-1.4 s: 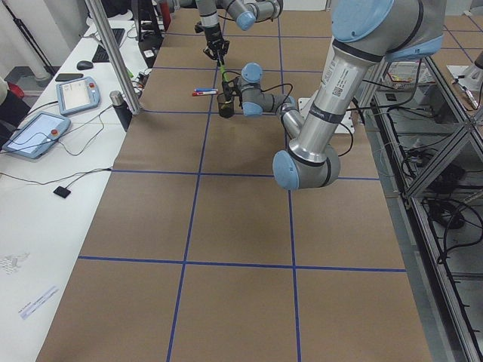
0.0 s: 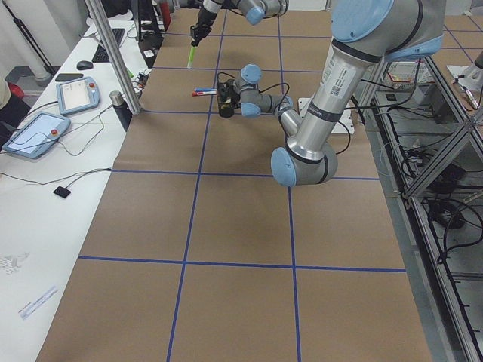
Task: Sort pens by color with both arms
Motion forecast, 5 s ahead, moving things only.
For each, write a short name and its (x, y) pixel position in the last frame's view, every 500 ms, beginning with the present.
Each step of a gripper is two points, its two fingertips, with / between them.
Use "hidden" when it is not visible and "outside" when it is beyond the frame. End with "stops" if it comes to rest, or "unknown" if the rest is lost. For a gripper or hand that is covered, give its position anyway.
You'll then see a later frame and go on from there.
green highlighter pen: (192, 56) (189, 68) (192, 81) (195, 91) (197, 94) (199, 96) stops
yellow highlighter pen: hidden hidden hidden hidden hidden hidden (227, 89) (216, 76) (201, 72) (188, 69) (193, 79)
robot's left gripper: (230, 106)/(227, 96) (229, 105)/(227, 97) (229, 104)/(227, 97) (230, 103)/(229, 99) (231, 98)/(230, 95) (231, 94)/(230, 91) (231, 88)/(230, 84) (217, 71)/(216, 67) (199, 62)/(198, 58) (194, 68)/(193, 65) (200, 79)/(199, 76)
robot's right gripper: (193, 46)/(195, 46) (191, 59)/(194, 60) (193, 75)/(195, 76) (199, 83)/(201, 84) (200, 85)/(203, 86) (201, 85)/(203, 86) (200, 84)/(206, 87) (199, 84)/(206, 87) (192, 69)/(201, 72) (195, 58)/(204, 59) (202, 51)/(211, 46)

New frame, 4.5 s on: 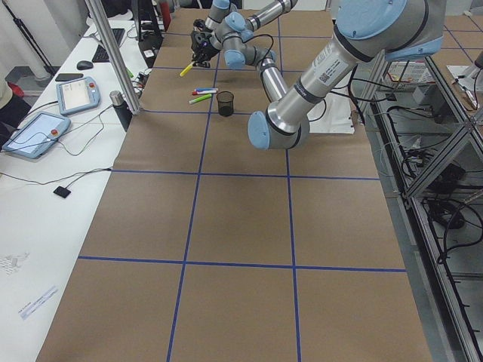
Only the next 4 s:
yellow highlighter pen: (188, 68) (193, 78) (195, 87) (200, 97) (202, 104) stops
robot's left gripper: (193, 67)/(193, 64) (200, 78)/(199, 75) (200, 83)/(200, 80) (199, 83)/(198, 80) (199, 82)/(198, 72) (198, 73)/(198, 58) (194, 89)/(195, 74) (183, 107)/(187, 93) (165, 137)/(172, 121)
robot's right gripper: (194, 59)/(203, 60) (202, 52)/(211, 48) (210, 43)/(216, 35) (214, 38)/(219, 29) (214, 37)/(218, 28) (215, 37)/(219, 28) (217, 33)/(223, 25) (226, 27)/(231, 19) (226, 18)/(228, 9)

